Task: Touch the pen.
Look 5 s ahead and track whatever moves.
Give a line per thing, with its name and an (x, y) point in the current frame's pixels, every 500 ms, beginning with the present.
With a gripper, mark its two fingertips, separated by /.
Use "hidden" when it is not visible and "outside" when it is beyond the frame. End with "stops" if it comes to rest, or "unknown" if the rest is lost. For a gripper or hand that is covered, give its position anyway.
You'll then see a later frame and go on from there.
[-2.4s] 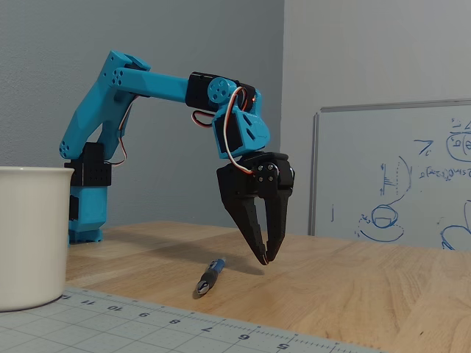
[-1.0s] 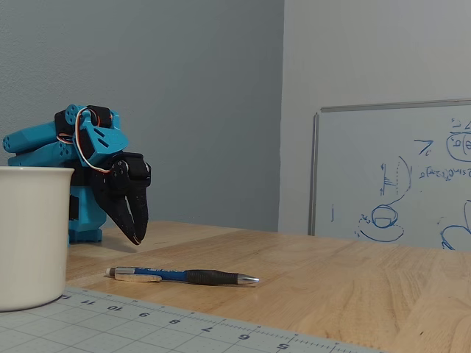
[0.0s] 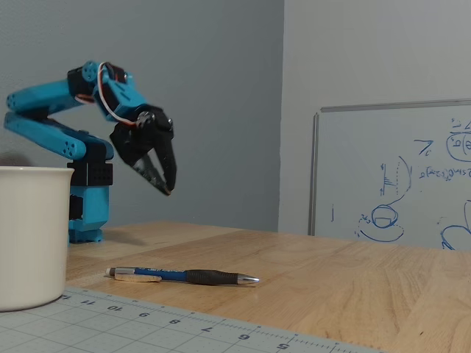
black robot gripper: (167, 195)/(171, 191) (222, 216)/(226, 212) (240, 247)/(244, 242) (253, 219)/(257, 214) (253, 168)/(256, 163) (267, 201)/(271, 196) (293, 258)/(297, 254) (302, 249)/(306, 245) (290, 229)/(294, 225) (262, 223)/(266, 221) (249, 236)/(253, 234)

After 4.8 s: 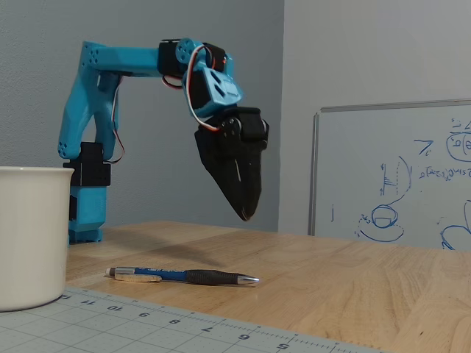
black robot gripper: (245, 220)/(249, 218) (251, 241)/(255, 238) (249, 203)/(253, 199) (257, 140)/(260, 135) (256, 121)/(259, 116) (227, 216)/(230, 214) (227, 259)/(230, 258) (227, 265)/(230, 264) (225, 270)/(228, 268) stops

